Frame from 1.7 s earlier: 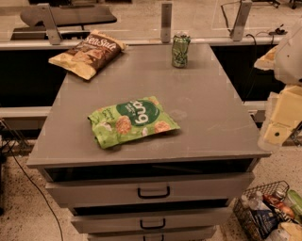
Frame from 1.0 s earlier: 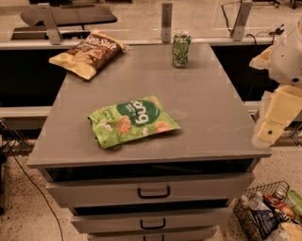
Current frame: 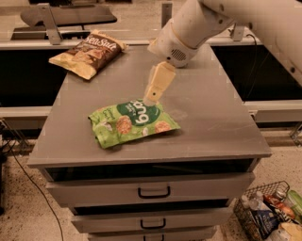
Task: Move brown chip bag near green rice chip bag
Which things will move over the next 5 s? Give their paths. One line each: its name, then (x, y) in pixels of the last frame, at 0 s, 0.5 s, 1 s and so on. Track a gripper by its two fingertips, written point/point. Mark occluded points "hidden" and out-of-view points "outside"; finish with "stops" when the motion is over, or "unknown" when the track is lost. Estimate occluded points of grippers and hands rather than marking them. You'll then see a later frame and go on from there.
brown chip bag: (88, 55) (88, 55) (88, 55) (88, 55) (88, 55) (88, 55) (88, 55) (88, 55) (87, 56) (85, 56) (83, 57)
robot gripper: (149, 103)/(149, 48) (133, 95)/(137, 44) (118, 87)/(126, 40) (90, 72)/(101, 33) (75, 68)/(88, 35) (67, 70)/(82, 38) (65, 72)/(80, 39) (62, 77)/(78, 45) (62, 82)/(77, 51) (68, 75)/(78, 55) (75, 67)/(79, 59)

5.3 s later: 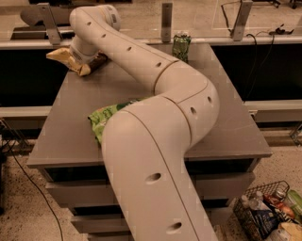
brown chip bag: (83, 57) (83, 57) (83, 57) (83, 57) (83, 56) (82, 55) (81, 54) (85, 54) (93, 49) (104, 55) (109, 64)
robot gripper: (75, 67)/(79, 60) (75, 67)/(79, 60) (75, 67)/(79, 60) (75, 67)/(79, 60) (75, 67)/(79, 59) (76, 65)/(79, 57) (75, 63)/(77, 55) (79, 63)/(82, 55) (88, 59)/(91, 51) (101, 65)/(102, 56) (107, 74)/(108, 65)

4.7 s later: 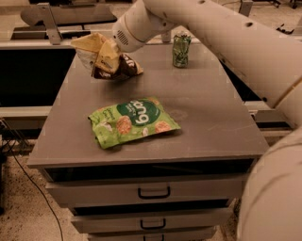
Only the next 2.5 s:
brown chip bag: (107, 57) (110, 67) (110, 75) (108, 80) (107, 81) (106, 82)
robot gripper: (104, 68)/(105, 58) (108, 78)/(109, 68) (107, 80)/(109, 68) (106, 80)/(109, 64) (109, 81)/(114, 63) (112, 82)/(119, 62)

